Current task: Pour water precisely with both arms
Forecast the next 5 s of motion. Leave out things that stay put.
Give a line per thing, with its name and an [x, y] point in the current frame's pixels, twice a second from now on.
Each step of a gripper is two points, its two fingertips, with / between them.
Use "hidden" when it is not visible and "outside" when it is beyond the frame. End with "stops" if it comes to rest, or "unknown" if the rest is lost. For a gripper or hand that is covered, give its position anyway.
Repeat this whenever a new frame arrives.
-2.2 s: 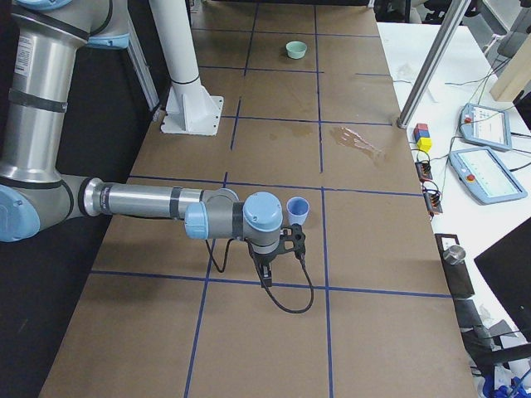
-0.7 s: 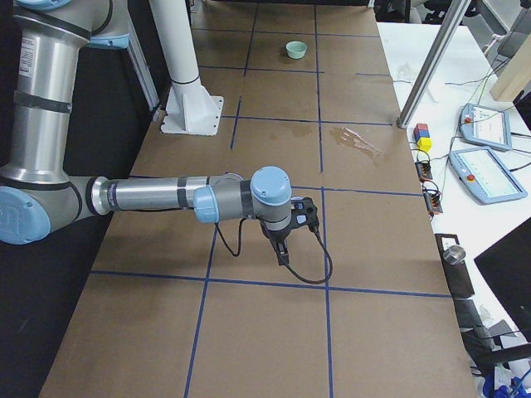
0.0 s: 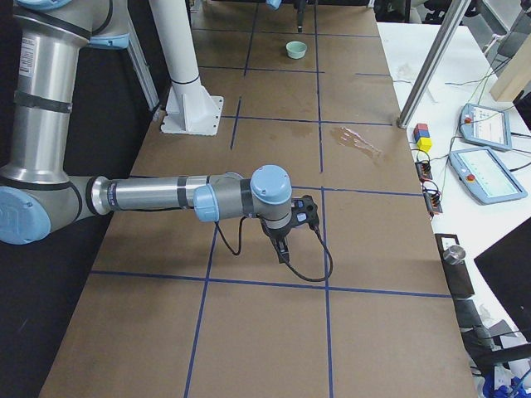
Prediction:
pale green bowl: [296, 50] [296, 50] [296, 50] [301, 58] [306, 66] [311, 74] [307, 88] [302, 101] [297, 114] stops
robot's left gripper: [302, 30]/[301, 36] [299, 45]/[299, 51] [297, 52]/[297, 55] [298, 54]/[298, 54] [307, 56]/[307, 56] [310, 76]/[310, 77] [301, 99]/[301, 99] [299, 110]/[299, 110] [296, 113]/[296, 114] [297, 106]/[298, 113] [301, 84]/[302, 92]
robot's right gripper: [276, 230]/[283, 257] [276, 230]/[282, 258] [275, 231]/[282, 258] [275, 230]/[282, 258] [276, 230]/[282, 258] [276, 230]/[282, 258] [276, 230]/[282, 258] [276, 231]/[282, 258] [276, 231]/[282, 259] [277, 230]/[283, 257] [283, 221]/[290, 248]

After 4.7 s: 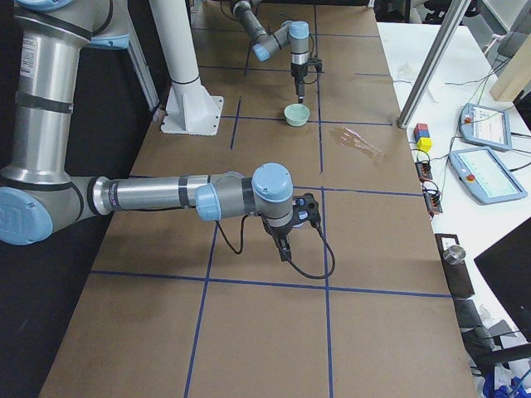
robot's left gripper: [298, 99]/[300, 106] [302, 77]/[303, 84] stops
robot's right gripper: [278, 228]/[285, 255] [286, 212]/[293, 238] [287, 177]/[290, 201] [281, 171]/[284, 192] [278, 184]/[280, 204] [280, 195]/[283, 214] [286, 196]/[289, 215] [289, 207]/[291, 226] [293, 210]/[296, 228] [296, 211]/[298, 229] [299, 208]/[301, 226]

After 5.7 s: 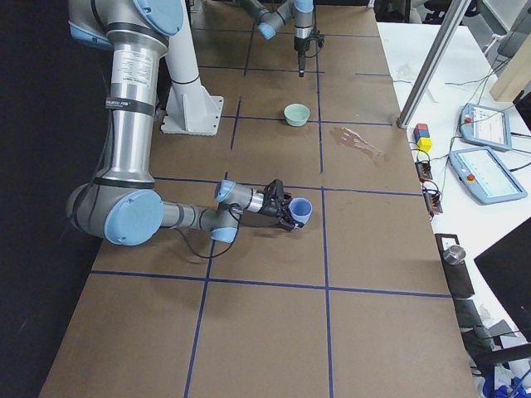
blue cup: [300, 211] [304, 205] [309, 198] [314, 175] [320, 151] [319, 132] [309, 124] [304, 121] [303, 118] stops
robot's right gripper: [302, 206]/[304, 225] [304, 207]/[306, 224] [312, 194]/[314, 210] [321, 163]/[325, 177] [326, 143]/[331, 155] [322, 129]/[327, 137] [308, 125]/[312, 128] [304, 124]/[308, 123] [305, 123]/[309, 117] [304, 120]/[309, 113] [303, 121]/[308, 112]

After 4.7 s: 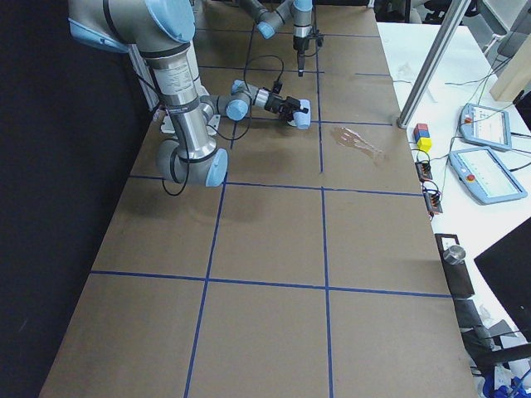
blue cup: [302, 114] [301, 114] [300, 114] [300, 114] [300, 113] [300, 111] [300, 109] [300, 106] [301, 103] [303, 102] [305, 108]
robot's right gripper: [304, 120]/[309, 112] [303, 122]/[307, 112] [301, 122]/[306, 111] [301, 121]/[306, 109] [301, 120]/[306, 108] [302, 119]/[307, 106] [302, 117]/[307, 104] [302, 117]/[307, 104] [302, 114]/[308, 103] [303, 104]/[309, 100] [305, 104]/[310, 108]

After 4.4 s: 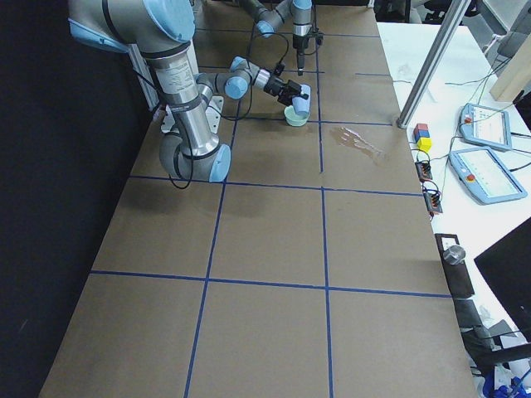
blue cup: [302, 100] [304, 107] [306, 113] [302, 143] [301, 166] [300, 184] [299, 203] [298, 205] [298, 207] stops
robot's right gripper: [302, 107]/[309, 99] [304, 103]/[309, 105] [308, 114]/[312, 122] [305, 142]/[309, 153] [303, 173]/[306, 186] [302, 195]/[306, 209] [301, 200]/[305, 215] [300, 202]/[304, 218] stops

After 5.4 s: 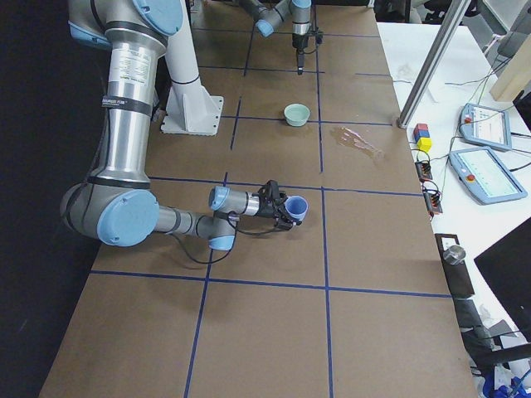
robot's left gripper: [300, 72]/[300, 79] [299, 71]/[300, 78] [299, 71]/[300, 78] [299, 71]/[300, 78] [299, 71]/[300, 78] [299, 72]/[300, 79] [300, 74]/[301, 81] [301, 77]/[302, 84] [300, 82]/[302, 90] [297, 94]/[299, 103] [297, 107]/[300, 115]
robot's right gripper: [297, 203]/[301, 223] [287, 204]/[292, 224] [276, 207]/[282, 229] [267, 216]/[274, 238] [280, 229]/[288, 253] [304, 242]/[312, 268] [311, 245]/[318, 273] [305, 242]/[314, 270] [291, 250]/[299, 279] [286, 250]/[292, 279] [286, 250]/[293, 279]

